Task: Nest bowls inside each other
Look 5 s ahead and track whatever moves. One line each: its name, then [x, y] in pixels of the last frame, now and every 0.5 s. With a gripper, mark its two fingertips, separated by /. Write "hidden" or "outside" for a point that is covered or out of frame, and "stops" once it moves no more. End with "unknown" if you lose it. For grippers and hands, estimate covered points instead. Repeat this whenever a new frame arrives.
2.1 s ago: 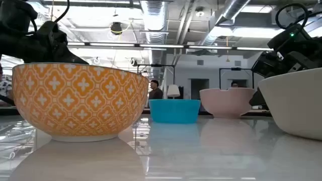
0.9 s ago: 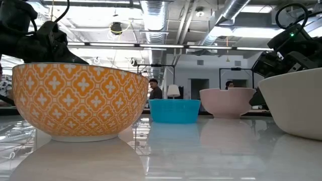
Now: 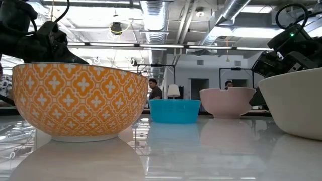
peach bowl: hidden hidden hidden hidden hidden hidden hidden hidden hidden [183, 51] [217, 67]
robot's left gripper: [87, 66]/[87, 66] [88, 67]/[88, 67] [91, 58]/[91, 58] [91, 54]/[91, 54] [82, 60]/[82, 60] [85, 67]/[85, 67] [83, 69]/[85, 69] [80, 73]/[83, 72] [77, 74]/[80, 74] [80, 72]/[83, 71] [82, 70]/[86, 68]
robot's right gripper: [249, 103]/[248, 105] [249, 103]/[248, 105] [249, 103]/[248, 105] [217, 50]/[215, 52] [152, 49]/[153, 51] [128, 76]/[137, 81] [129, 92]/[139, 96] [131, 97]/[138, 99] [141, 86]/[142, 87] [200, 54]/[200, 54] [232, 77]/[233, 77]

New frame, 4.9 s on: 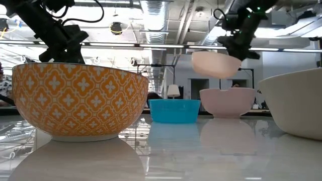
peach bowl: [216, 64] [220, 78] [224, 91] [225, 97] [227, 98] stops
beige bowl: [312, 104] [312, 104] [312, 104] [312, 104] [312, 104] [312, 104] [312, 104] [312, 104] [312, 104] [288, 87] [258, 66]
robot's left gripper: [82, 70]/[86, 69] [82, 70]/[86, 68] [82, 70]/[86, 68] [82, 70]/[86, 69] [82, 70]/[86, 69] [82, 70]/[86, 69] [83, 70]/[86, 69] [83, 71]/[86, 70] [90, 64]/[93, 64] [96, 64]/[98, 64] [97, 66]/[100, 65]
robot's right gripper: [229, 70]/[230, 71] [236, 87]/[238, 87] [240, 88]/[242, 88] [239, 94]/[242, 95] [233, 84]/[244, 87] [234, 76]/[245, 79] [242, 87]/[251, 89] [234, 68]/[242, 73] [314, 50]/[315, 59] outside outside/[321, 106]

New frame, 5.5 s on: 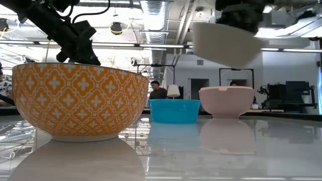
beige bowl: [227, 45] [218, 73] [223, 81] [223, 90] [226, 95] stops
robot's left gripper: [97, 66]/[100, 65] [96, 67]/[99, 65] [96, 67]/[99, 65] [95, 67]/[99, 65] [94, 68]/[98, 67] [94, 68]/[98, 67] [98, 64]/[98, 60] [117, 45]/[116, 40] [89, 55]/[85, 51] [77, 55]/[67, 48] [78, 55]/[68, 48]
robot's right gripper: [233, 59]/[233, 61] [229, 76]/[231, 77] [234, 82]/[235, 83] [232, 90]/[235, 92] [233, 77]/[241, 81] [216, 67]/[223, 73] [188, 47]/[190, 56] [170, 35]/[171, 47] [162, 35]/[171, 52] [139, 79]/[160, 94] [125, 84]/[148, 96]

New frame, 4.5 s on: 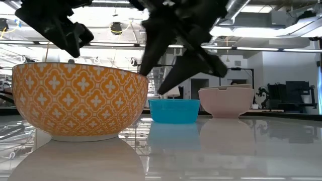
orange patterned bowl: [80, 101] [80, 101] [90, 101] [125, 68] [194, 28] [220, 61] [225, 83] hidden hidden hidden hidden
robot's left gripper: [77, 55]/[67, 48] [78, 55]/[68, 48] [78, 54]/[68, 47] [79, 55]/[70, 47] [87, 57]/[84, 51] [94, 58]/[95, 52] [98, 58]/[101, 52] [95, 59]/[97, 53] [95, 59]/[96, 53] [94, 59]/[94, 53] [93, 59]/[93, 53]
robot's right gripper: [139, 79]/[160, 94] [125, 84]/[148, 96] [118, 117]/[141, 124] [145, 62]/[151, 66] [196, 33]/[198, 35] [225, 69]/[227, 69] [226, 90]/[228, 90] [225, 96]/[227, 96] [225, 96]/[228, 97] [223, 86]/[232, 87] [234, 81]/[242, 81]

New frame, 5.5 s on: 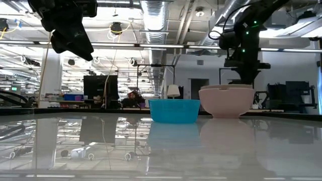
blue plastic bowl: [175, 111] [175, 111] [175, 111] [175, 111] [175, 109] [177, 105] [184, 92] [203, 56] [215, 73] [220, 81] [223, 87]
robot's right gripper: [247, 90]/[248, 90] [244, 88]/[249, 88] [213, 68]/[222, 72] [179, 71]/[187, 77] [182, 93]/[192, 95] [187, 112]/[197, 113] [189, 89]/[191, 89] [210, 56]/[212, 56] [225, 79]/[226, 79] [227, 85]/[229, 85] [231, 86]/[235, 86]

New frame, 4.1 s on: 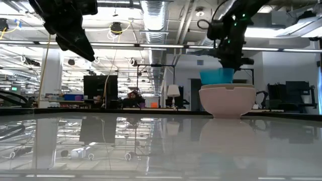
blue plastic bowl: [217, 76] [220, 82] [224, 87] [225, 90] stops
robot's left gripper: [94, 59]/[93, 54] [93, 59]/[93, 54] [93, 59]/[93, 54] [93, 59]/[93, 54] [105, 47]/[104, 41] outside [91, 20]/[89, 11] [85, 49]/[83, 39] [86, 55]/[85, 47] [80, 76]/[79, 71] [79, 76]/[79, 71]
robot's right gripper: [225, 81]/[227, 81] [228, 85]/[230, 86] [230, 85]/[235, 86] [228, 69]/[237, 71] [205, 14]/[207, 26] outside/[216, 16] [241, 25]/[233, 42] [241, 63]/[237, 74] [242, 66]/[237, 73] [242, 66]/[237, 73] [243, 69]/[237, 76]

